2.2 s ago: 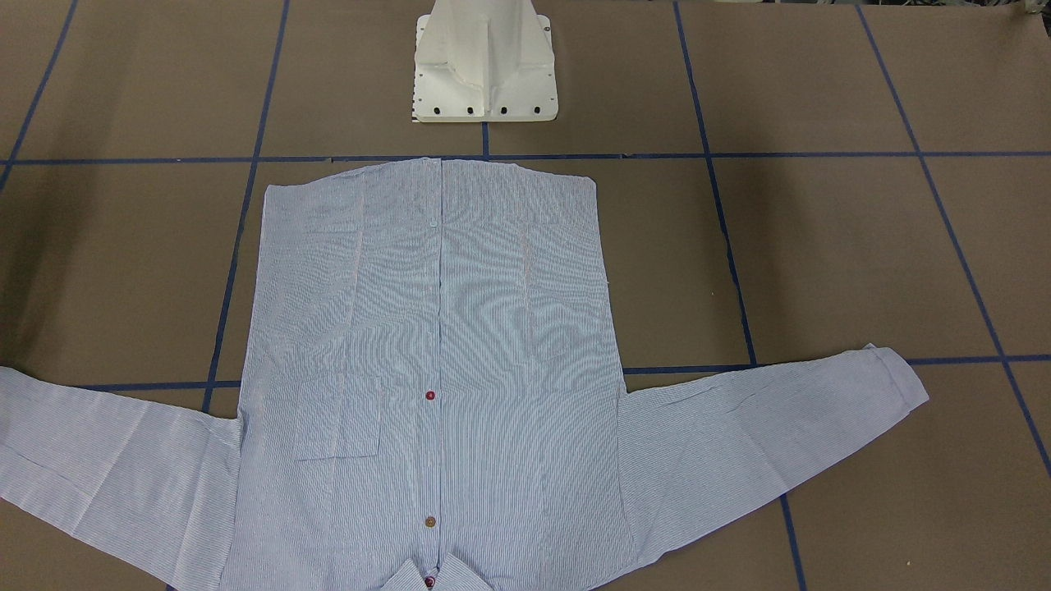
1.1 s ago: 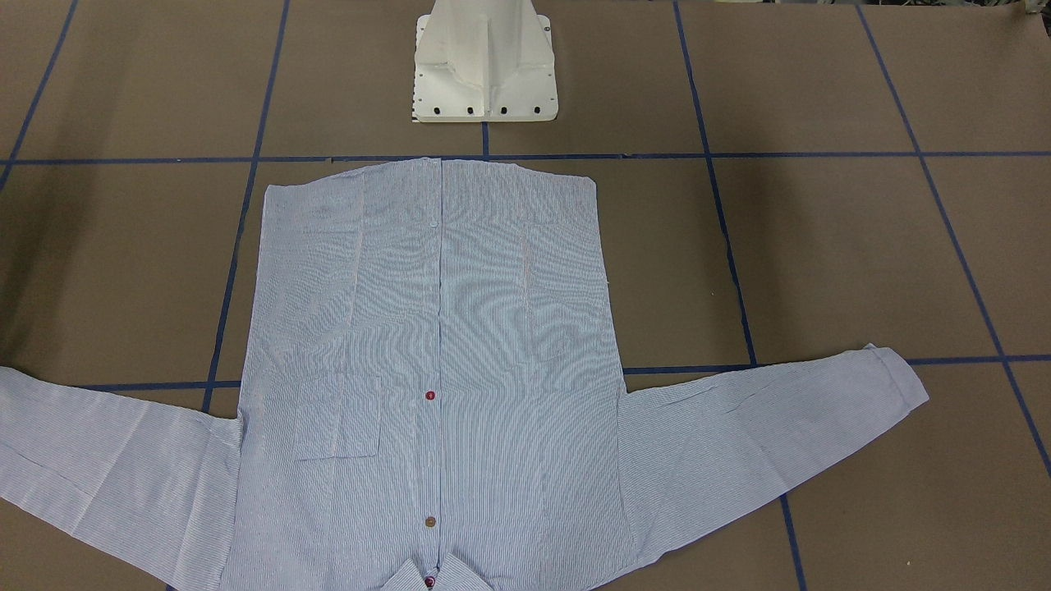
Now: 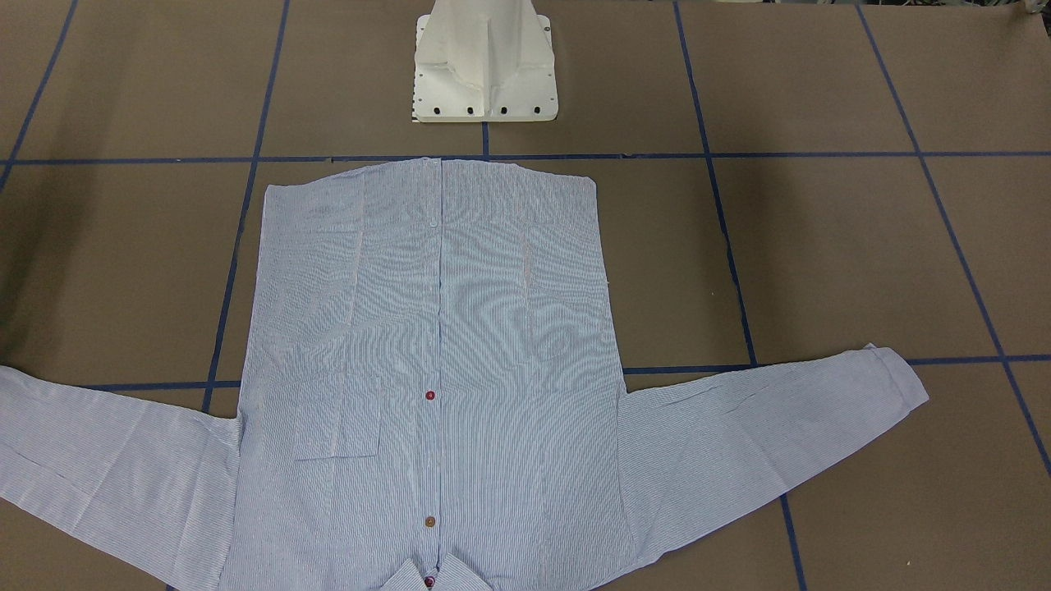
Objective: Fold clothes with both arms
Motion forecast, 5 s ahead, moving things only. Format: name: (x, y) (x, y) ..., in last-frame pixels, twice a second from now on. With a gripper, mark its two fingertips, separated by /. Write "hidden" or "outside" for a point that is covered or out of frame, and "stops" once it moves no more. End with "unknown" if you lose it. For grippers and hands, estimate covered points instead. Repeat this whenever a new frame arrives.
light blue striped shirt: (434, 404) (433, 403) (432, 402) (448, 401) (462, 400) (466, 399) (470, 397) stops
robot's right gripper: outside outside outside (54, 379)/(53, 379) (217, 355)/(215, 355) (329, 371)/(327, 371) (430, 405)/(429, 406) (489, 411)/(487, 412) (519, 400)/(518, 400) (571, 376)/(549, 384) (594, 361)/(534, 381)

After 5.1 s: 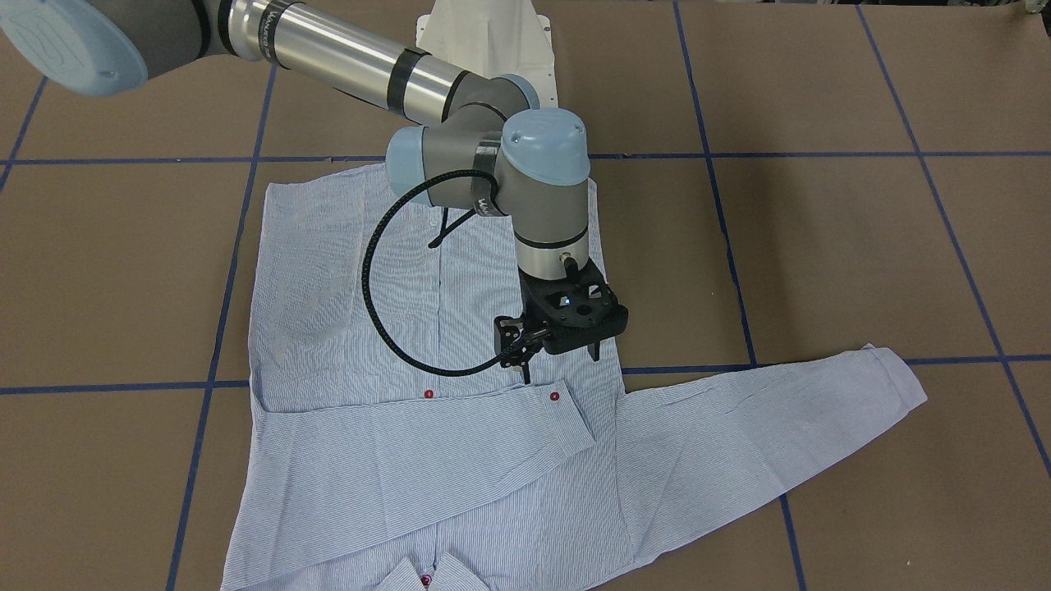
light blue striped shirt: (475, 396) (475, 396) (475, 396) (475, 396) (475, 396) (475, 396) (475, 396) (466, 395) (456, 394) (447, 393) (439, 390)
robot's left gripper: outside outside/(1026, 279) (955, 317)/(912, 332) (932, 360)/(895, 374) (921, 370)/(899, 379) (911, 374)/(905, 376) (901, 376)/(901, 376) (874, 382)/(874, 382) (738, 384)/(738, 384) (553, 402)/(553, 402) (452, 384)/(452, 384)
robot's right gripper: (591, 359)/(529, 380) (486, 351)/(416, 366) (323, 337)/(242, 350) (268, 326)/(182, 342) (269, 323)/(183, 340) (269, 322)/(183, 340) (264, 324)/(178, 341) (232, 314)/(146, 328) (177, 307)/(89, 325) (140, 303)/(52, 323) (125, 304)/(36, 323)

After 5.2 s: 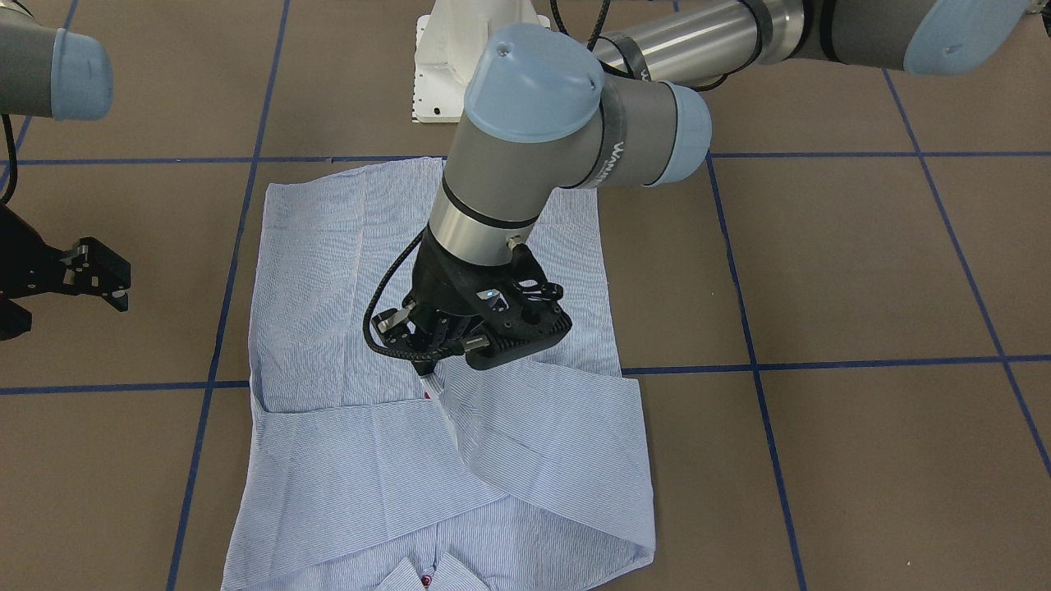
robot's left gripper: (422, 368)/(422, 368) (399, 347)/(398, 347) (377, 335)/(377, 335) (333, 298)/(330, 298) (364, 285)/(315, 281) (480, 267)/(419, 267) (601, 213)/(540, 213) (639, 200)/(579, 198) (640, 200)/(580, 199) (638, 197)/(578, 195) (639, 191)/(578, 188)
robot's right gripper: (123, 304)/(34, 323) (120, 304)/(31, 323) (122, 307)/(34, 325) (140, 297)/(57, 316) (146, 287)/(66, 307) (182, 241)/(109, 257) (250, 218)/(191, 225) (298, 196)/(245, 196) (304, 183)/(252, 182) (298, 184)/(247, 181) (293, 183)/(255, 180)

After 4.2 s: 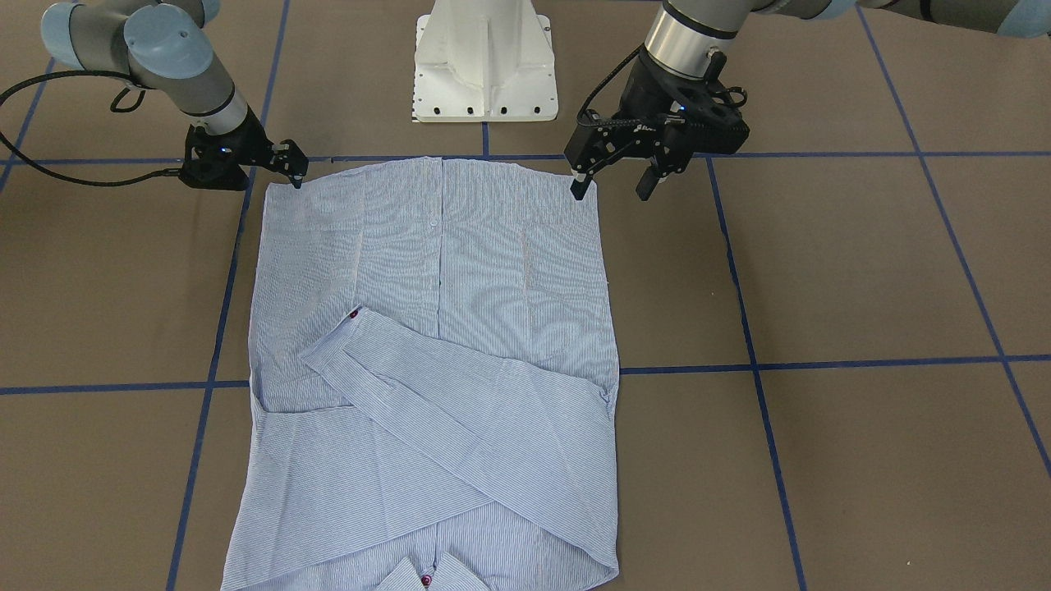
robot's left gripper: (638, 199)/(578, 197) (638, 196)/(578, 193) (642, 190)/(581, 186) (652, 185)/(590, 181) (658, 176)/(597, 173) (663, 182)/(602, 181) (657, 177)/(605, 186) (617, 172)/(574, 185) (613, 197)/(583, 209) (613, 199)/(585, 209) (605, 190)/(577, 200)
robot's right gripper: (299, 185)/(247, 182) (297, 183)/(249, 180) (291, 182)/(259, 180) (285, 186)/(262, 184) (276, 185)/(271, 185) (265, 183)/(265, 183) (270, 179)/(270, 179) stops

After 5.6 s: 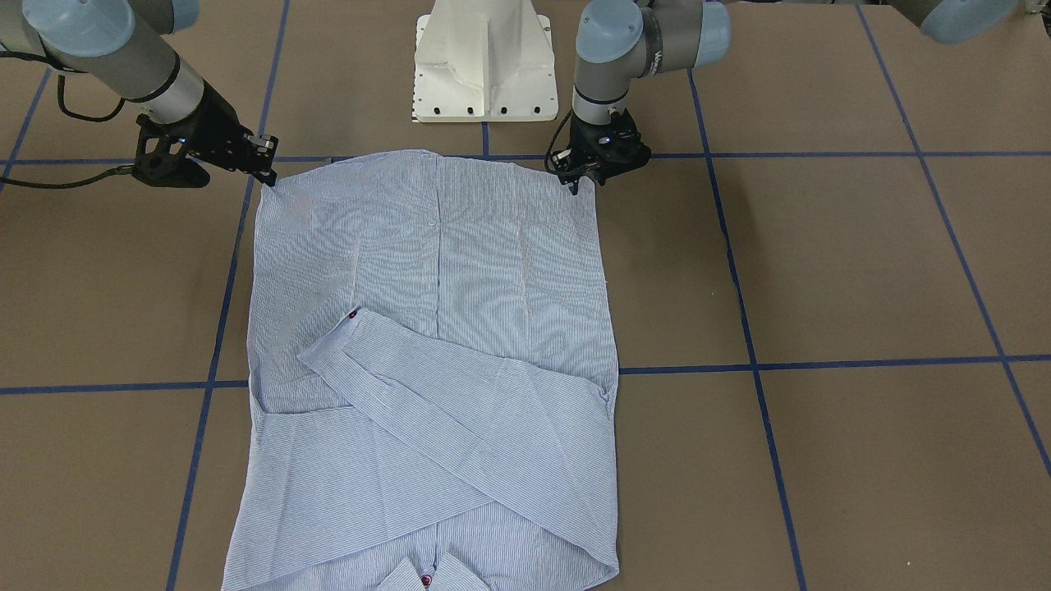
light blue striped shirt: (429, 382) (429, 382) (429, 381) (429, 380) (429, 379) (442, 345) (456, 306) (471, 268) (476, 274) (479, 286) (481, 294)
robot's left gripper: (599, 184)/(573, 193) (595, 186)/(576, 192) (592, 187)/(579, 191) (585, 187)/(585, 187) (590, 178)/(590, 178) (599, 150)/(599, 150) (604, 102)/(604, 102) (604, 42)/(604, 42) (610, 58)/(610, 58) (627, 100)/(627, 100) (644, 142)/(643, 142)
robot's right gripper: (273, 181)/(273, 181) (268, 185)/(268, 185) (266, 187)/(266, 187) (266, 187)/(266, 187) (267, 187)/(267, 187) (267, 179)/(267, 179) (281, 130)/(281, 130) (285, 54)/(285, 54) (294, 72)/(294, 72) (305, 145)/(305, 145) (295, 212)/(295, 212)

